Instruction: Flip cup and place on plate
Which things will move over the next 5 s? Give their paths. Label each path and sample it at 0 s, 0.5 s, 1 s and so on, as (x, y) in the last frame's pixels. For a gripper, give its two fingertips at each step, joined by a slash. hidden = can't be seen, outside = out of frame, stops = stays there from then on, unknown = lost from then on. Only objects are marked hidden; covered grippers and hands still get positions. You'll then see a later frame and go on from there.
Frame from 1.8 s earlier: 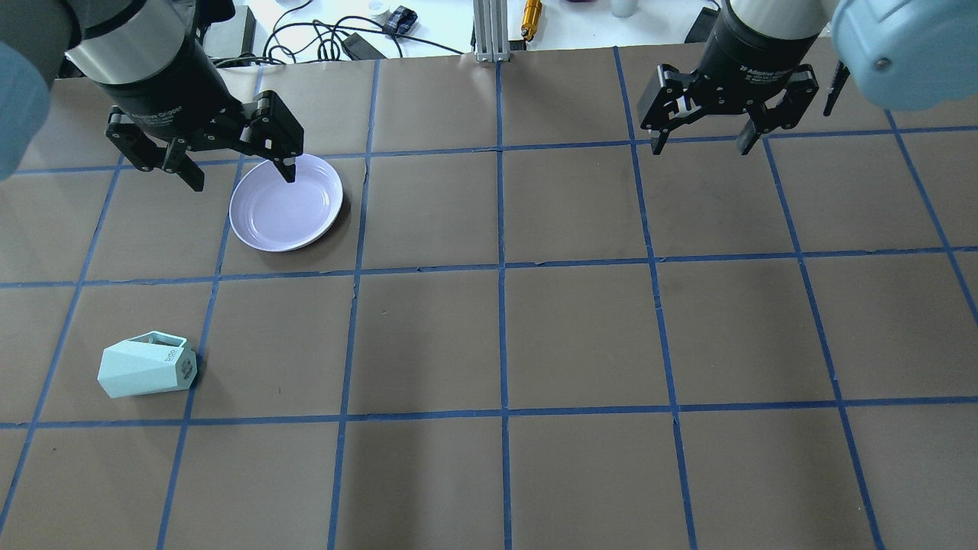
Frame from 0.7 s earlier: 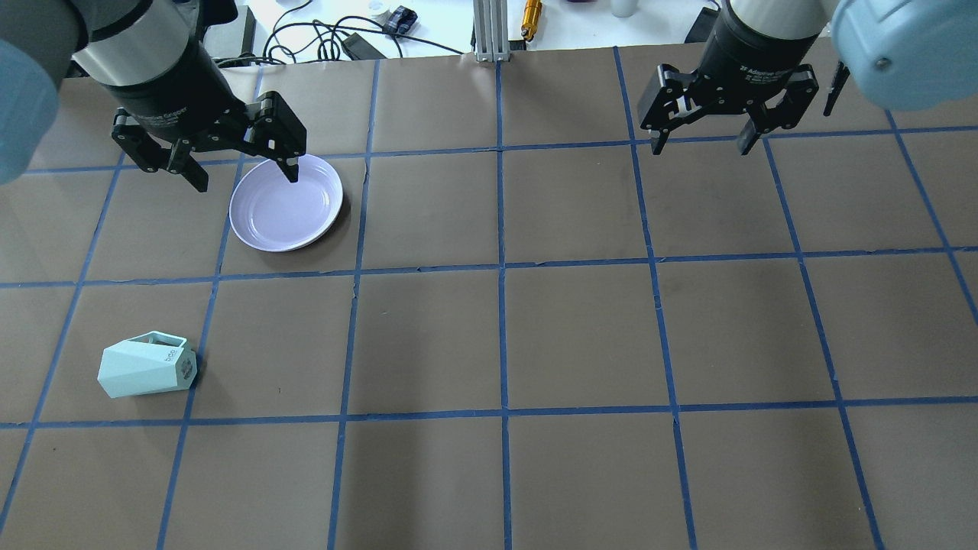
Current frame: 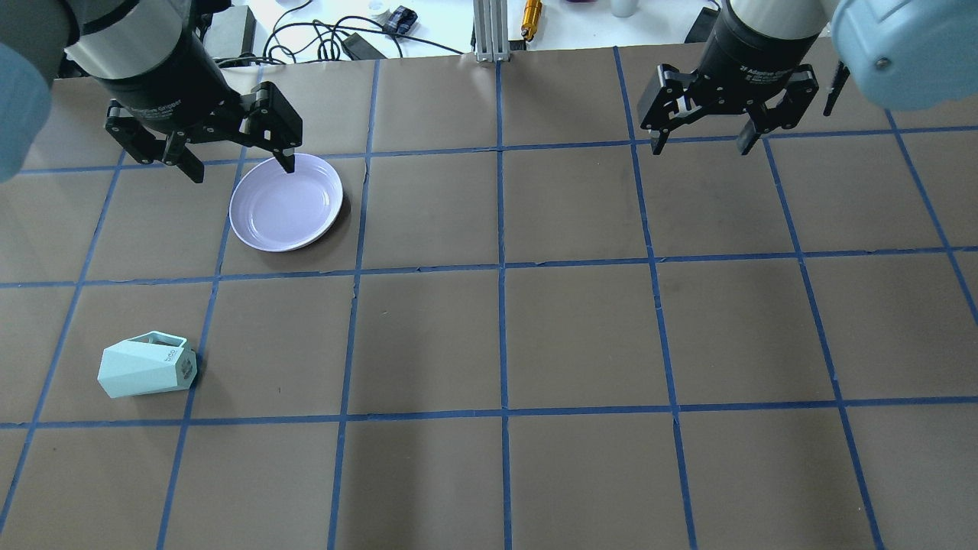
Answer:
robot's left gripper: (206, 176)/(289, 166) (190, 185)/(271, 176) (94, 204)/(170, 197) (36, 243)/(100, 237) (27, 287)/(76, 279) (55, 330)/(87, 316) (87, 361)/(107, 344) (112, 370)/(122, 350) (131, 368)/(134, 354) (140, 360)/(140, 357) (131, 348)/(131, 346)

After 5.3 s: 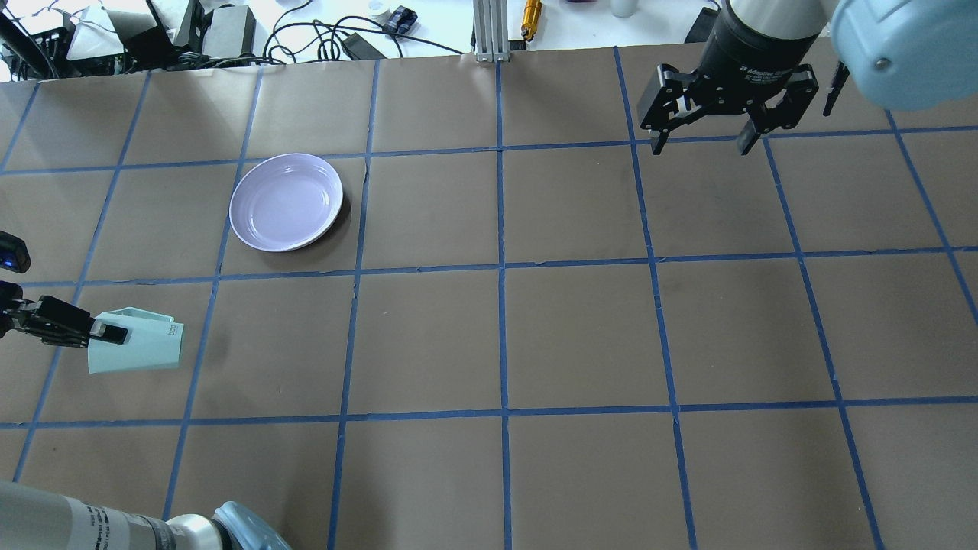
mint green hexagonal cup: (134, 342) (149, 313) (175, 270) (199, 224) (235, 199) (249, 180) (263, 179) (271, 189) stops
robot's left gripper: (127, 339)/(127, 338) (143, 312)/(144, 311) (192, 260)/(196, 259) (214, 217)/(219, 217) (253, 198)/(257, 199) (262, 179)/(266, 181) (276, 181)/(280, 183) (284, 191)/(288, 193) (288, 199)/(291, 201) (270, 181)/(297, 196) (234, 153)/(283, 179)

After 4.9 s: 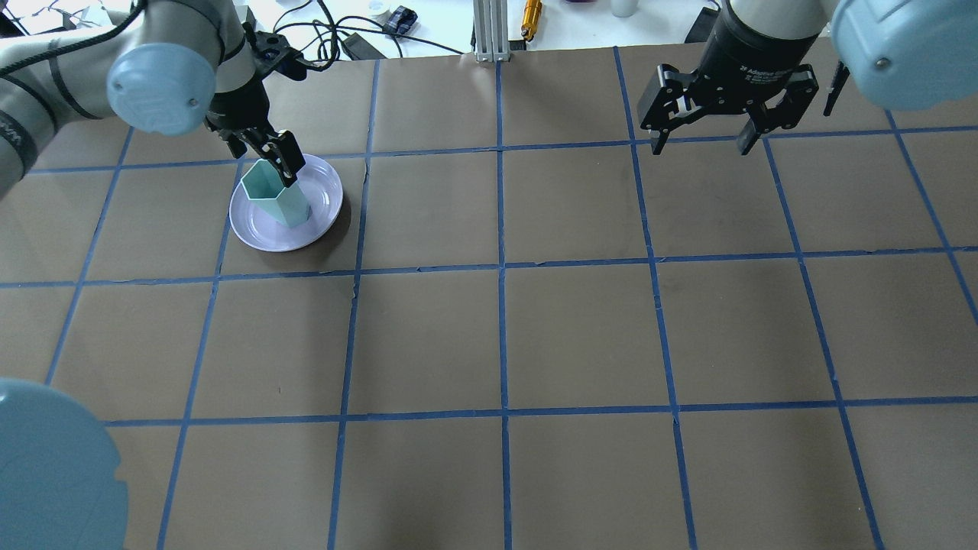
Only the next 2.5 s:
robot's left gripper: (241, 156)/(288, 182) (216, 157)/(277, 173) (208, 168)/(284, 169) (213, 183)/(293, 174) (219, 189)/(301, 178) (214, 180)/(297, 166)

